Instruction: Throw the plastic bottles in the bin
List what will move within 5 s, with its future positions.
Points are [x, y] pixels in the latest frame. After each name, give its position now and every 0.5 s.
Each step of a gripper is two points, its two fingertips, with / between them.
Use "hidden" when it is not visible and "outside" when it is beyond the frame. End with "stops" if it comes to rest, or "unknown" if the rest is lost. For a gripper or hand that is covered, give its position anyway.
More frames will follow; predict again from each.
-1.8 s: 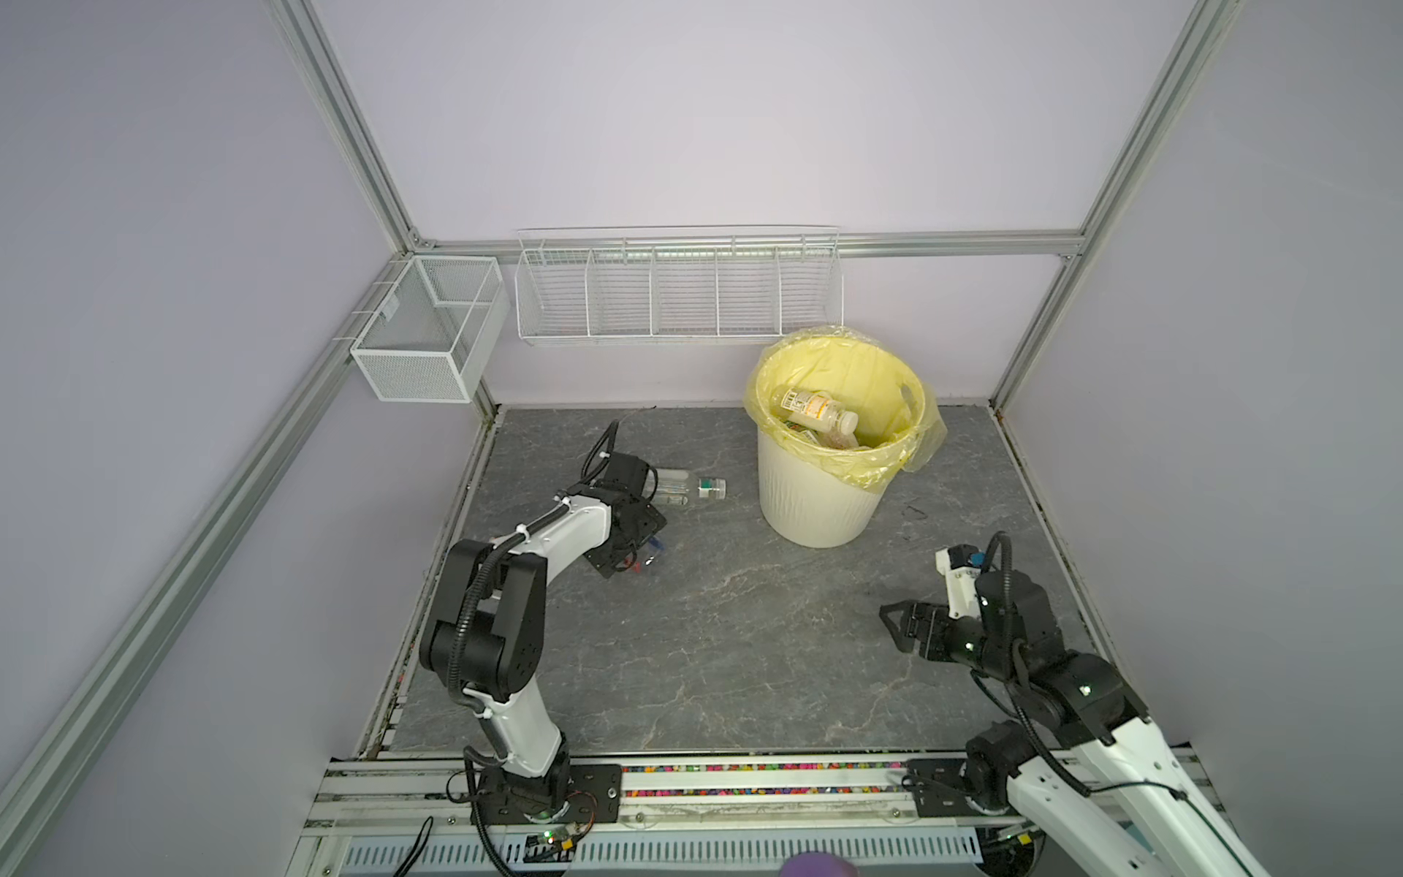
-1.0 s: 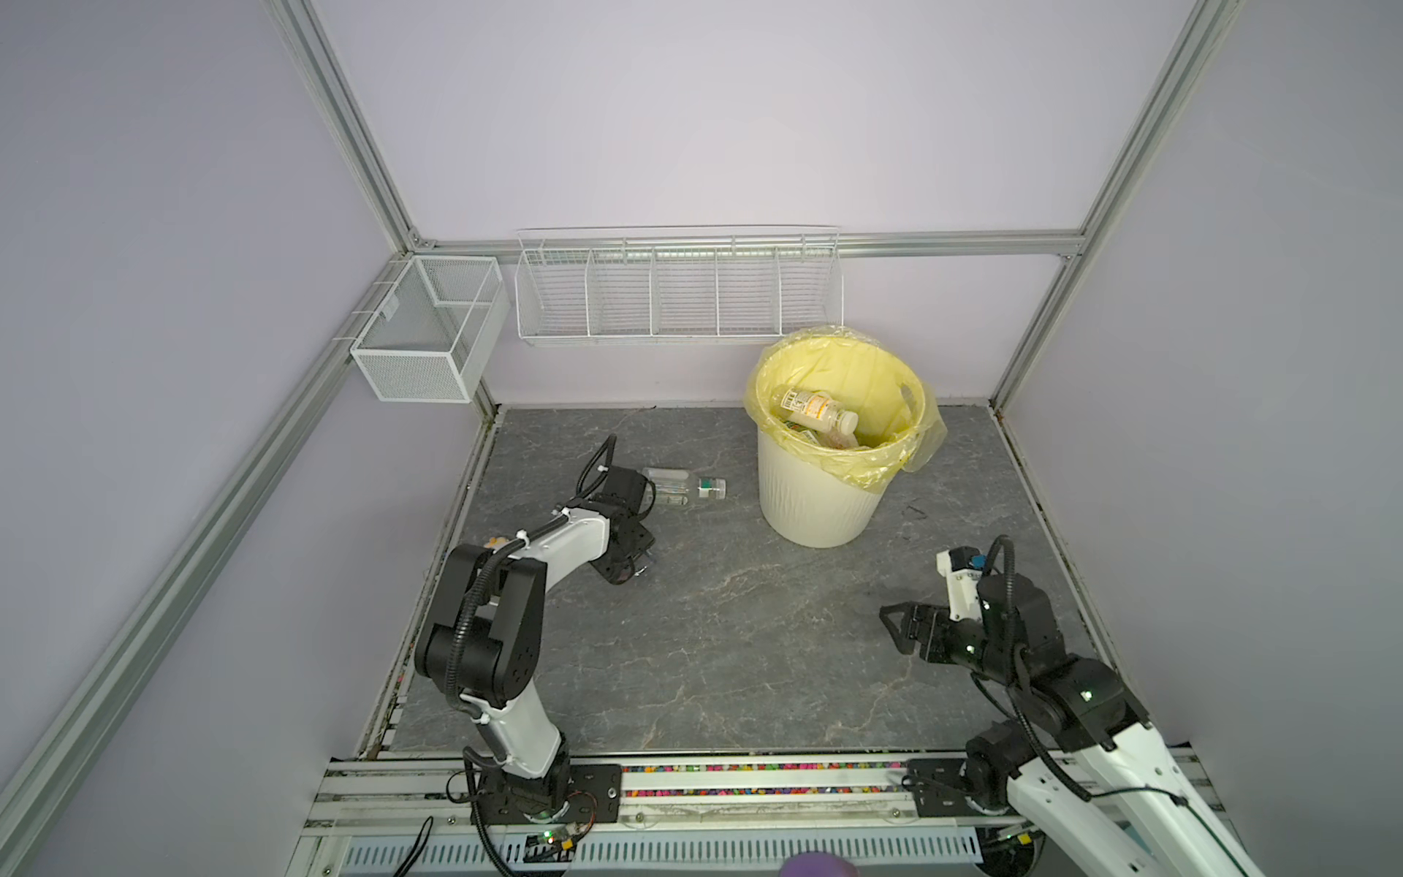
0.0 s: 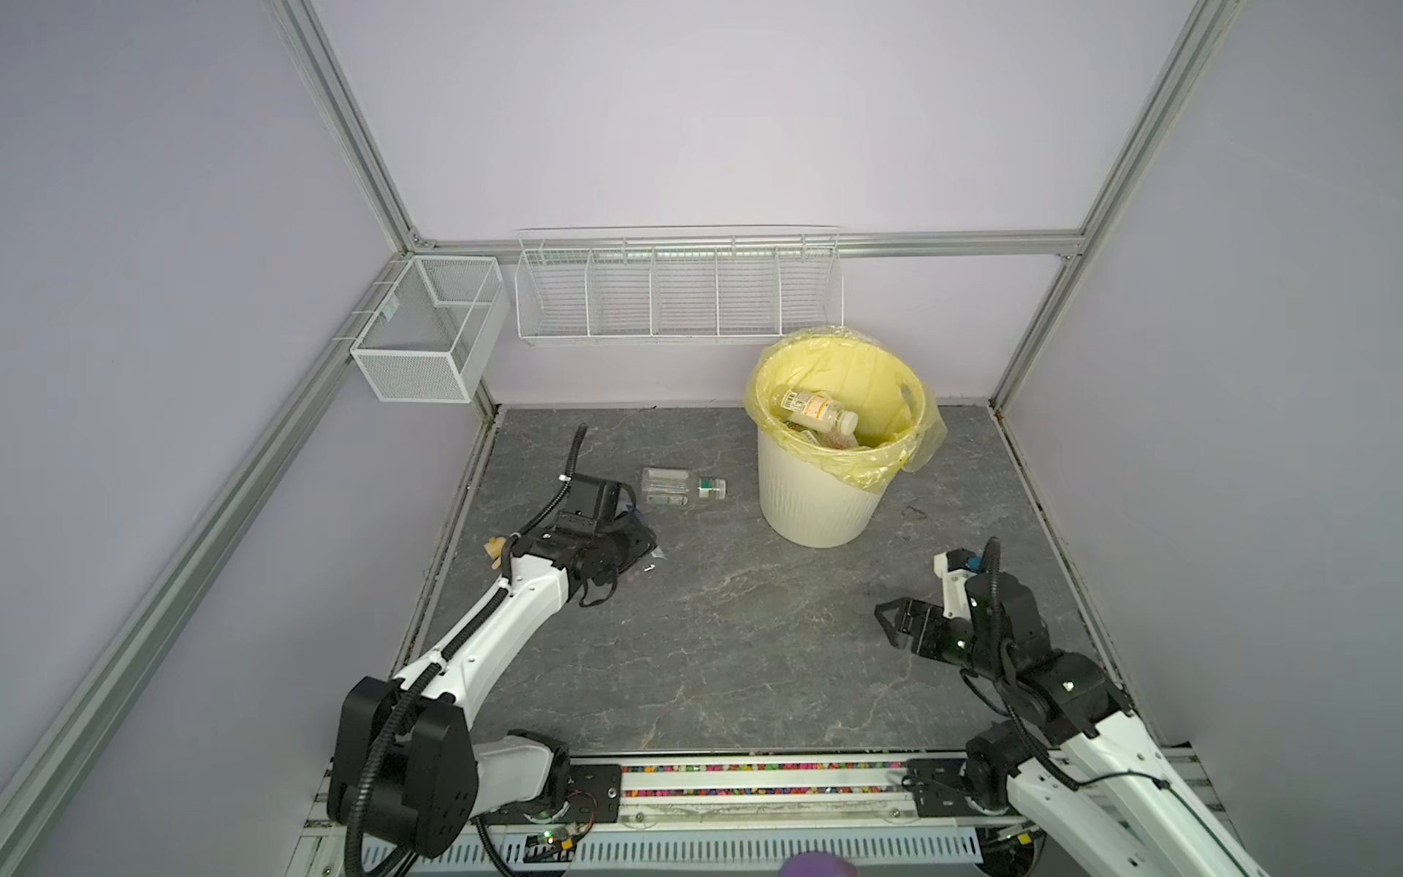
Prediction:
blue-capped plastic bottle: [638, 550] [675, 485] [701, 446] [776, 389] [835, 408] [866, 419] stops
robot's left gripper: [629, 555]/[653, 536] [675, 511]/[695, 495] [683, 494]/[704, 477] [807, 366]/[841, 342] [756, 376]/[795, 339] [694, 410]/[737, 377] [644, 451]/[686, 415] [622, 465]/[666, 428] [622, 479]/[661, 439] [632, 495]/[667, 454] [643, 500]/[673, 458]
robot's right gripper: [876, 610]/[917, 622] [879, 612]/[921, 624] [882, 605]/[924, 618] [887, 609]/[929, 622] [892, 608]/[935, 620] [891, 607]/[935, 620] [905, 611]/[951, 625] [913, 611]/[962, 627] stops

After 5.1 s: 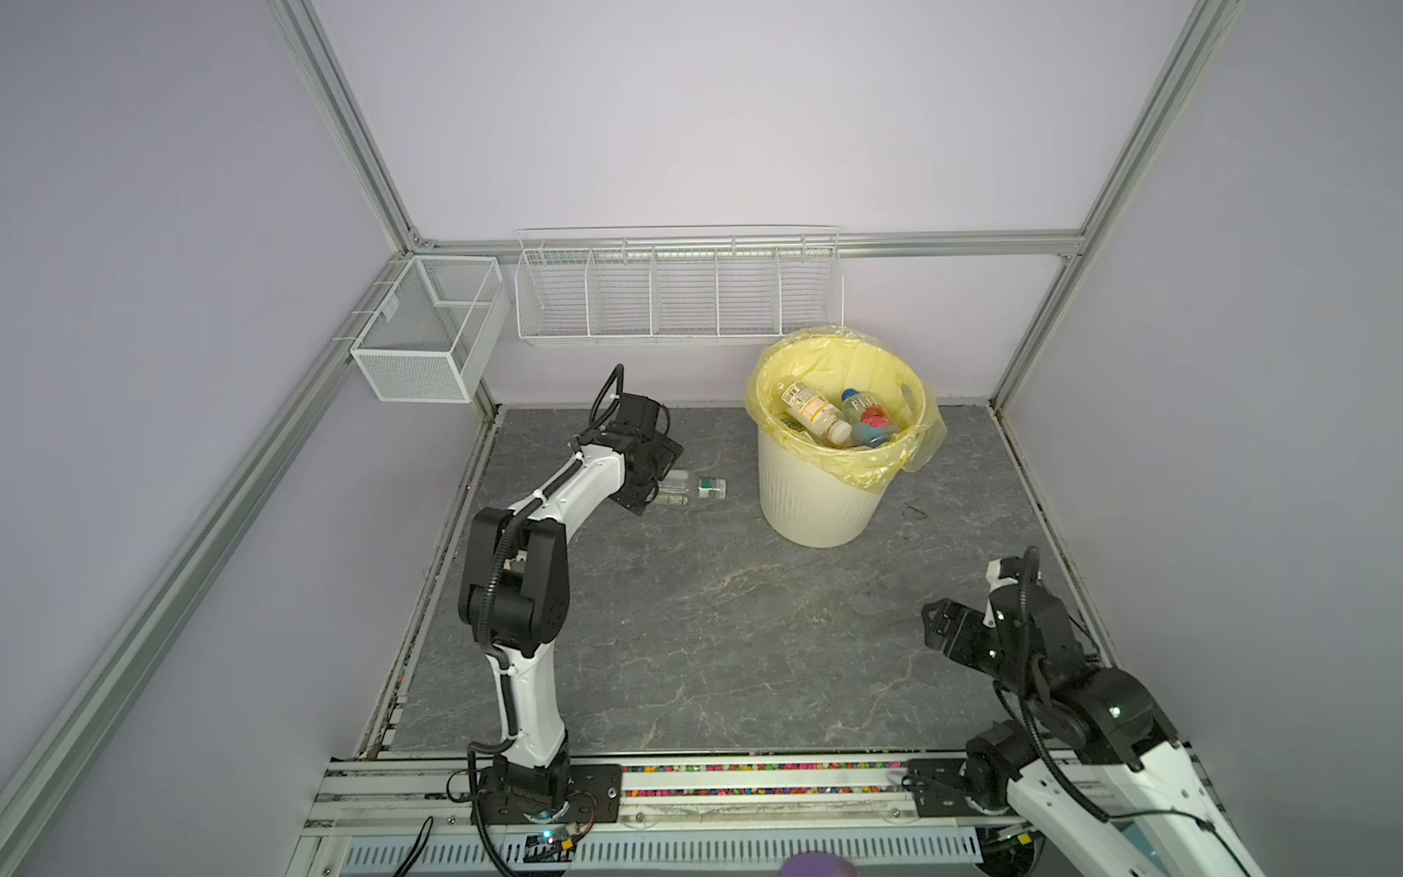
clear bottle with green label: [682, 487] [684, 487] [683, 488] [680, 493] [681, 512] [685, 533] [684, 533] [691, 504] [697, 467] [706, 465] [786, 401]
robot's left gripper: [645, 499]/[673, 457] [657, 493]/[681, 453] [659, 497]/[679, 463] [657, 494]/[672, 472] [662, 509]/[677, 488] [673, 531]/[687, 510] [669, 516]/[685, 496] [677, 489]/[694, 470] [684, 444]/[701, 426] [670, 487]/[691, 471] [780, 357]/[804, 339]

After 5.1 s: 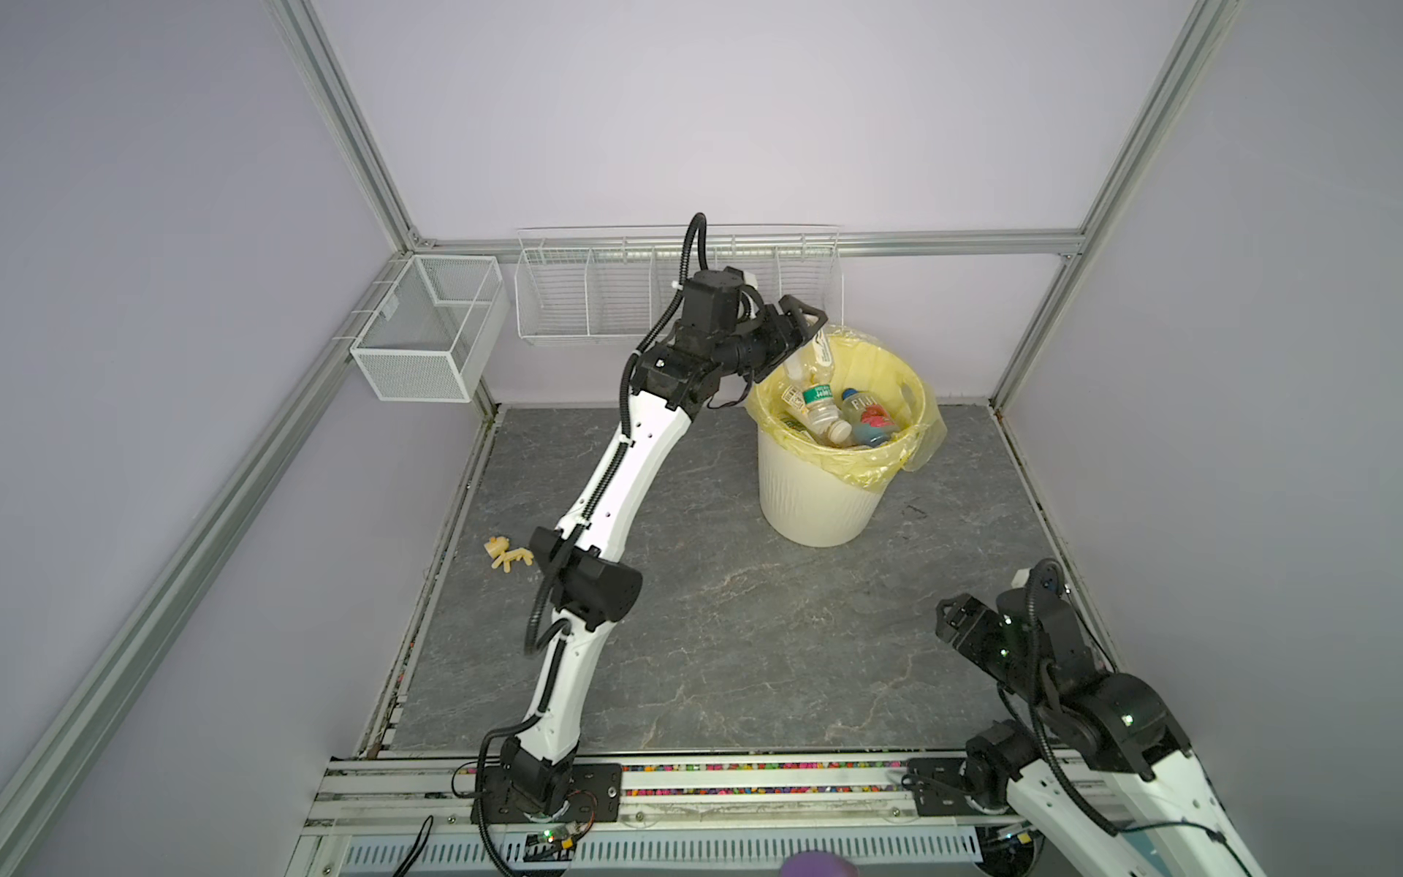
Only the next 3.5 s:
clear bottle with green label: [811, 379] [796, 397] [787, 406] stops
robot's left gripper: [795, 350]/[830, 320] [754, 349]/[788, 304] [715, 390]/[762, 359] [599, 458]/[658, 440] [557, 534]/[618, 519] [520, 563]/[579, 538] [485, 548]/[539, 516] [495, 542]/[548, 515]
robot's right gripper: [940, 606]/[985, 638] [938, 605]/[984, 636] [925, 597]/[976, 623] [936, 571]/[989, 594] [929, 549]/[987, 559] [930, 543]/[984, 551] [937, 517]/[989, 528] [925, 514]/[977, 520]

